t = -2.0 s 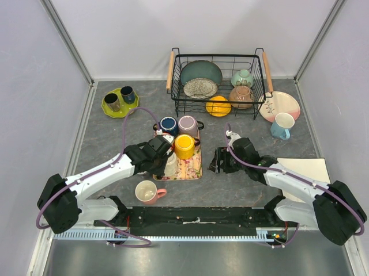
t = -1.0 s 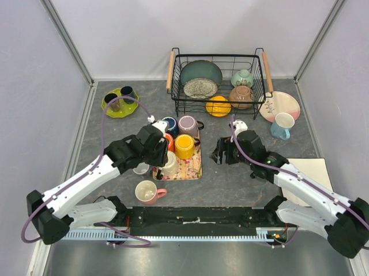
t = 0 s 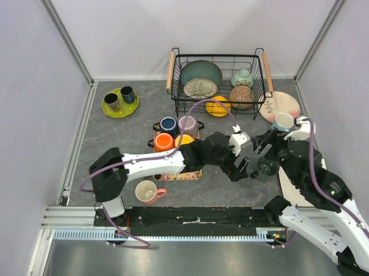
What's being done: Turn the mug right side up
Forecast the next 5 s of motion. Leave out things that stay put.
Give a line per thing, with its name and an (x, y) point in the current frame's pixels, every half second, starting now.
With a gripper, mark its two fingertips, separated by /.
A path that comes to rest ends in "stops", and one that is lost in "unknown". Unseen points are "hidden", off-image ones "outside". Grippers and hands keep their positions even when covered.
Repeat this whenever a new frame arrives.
dark gray-green mug: (265, 170) (265, 170) (265, 170) (256, 162) (225, 159) (222, 160) (224, 158) (225, 159) (225, 158) (223, 156) (221, 154)
robot's left gripper: (237, 161)/(247, 176) (251, 166)/(258, 177) (258, 169)/(261, 173) (244, 168)/(245, 170) (214, 169)/(216, 170) (206, 170)/(214, 175) (210, 165)/(219, 170) (210, 168)/(215, 171) (210, 167)/(216, 171) (211, 168)/(214, 170) (209, 164)/(211, 165)

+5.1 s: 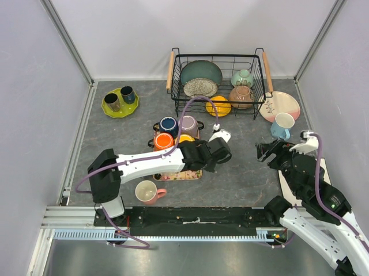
dark gray-green mug: (221, 154) (209, 136) (211, 130) (213, 125) (215, 127) (212, 125) (207, 122) (206, 121) (208, 125) (209, 130) (202, 143)
robot's left gripper: (209, 162)/(211, 163) (202, 145)/(204, 145) (203, 141)/(204, 141) (204, 135)/(205, 135) (208, 141)/(208, 141) (208, 142)/(208, 142) (208, 142)/(208, 142) (205, 141)/(205, 141) (201, 152)/(202, 154) (173, 152)/(176, 154) (148, 151)/(154, 152)
robot's right gripper: (258, 143)/(274, 147) (254, 150)/(268, 154) (235, 151)/(243, 151) (217, 153)/(220, 150) (211, 142)/(214, 140) (210, 139)/(211, 139) (208, 136)/(209, 136) (205, 134)/(205, 134) (204, 142)/(205, 141) (217, 141)/(218, 140) (212, 164)/(213, 163)

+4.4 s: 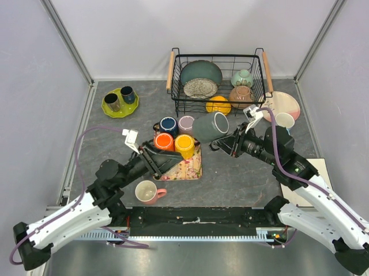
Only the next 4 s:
dark gray-green mug: (210, 128) (203, 141) (196, 153) (189, 165) stops
robot's left gripper: (181, 153)/(183, 156) (148, 150)/(154, 151) (148, 153)/(155, 153) (146, 155)/(154, 156) (146, 156)/(155, 157) (146, 156)/(155, 157) (153, 151)/(167, 152) (130, 138)/(143, 130) (124, 142)/(136, 128)
robot's right gripper: (215, 140)/(216, 140) (215, 160)/(216, 159) (204, 171)/(205, 170) (199, 171)/(200, 170) (196, 172)/(198, 170) (198, 172)/(208, 160) (230, 134)/(247, 132) (241, 138)/(256, 142) (242, 134)/(256, 139)

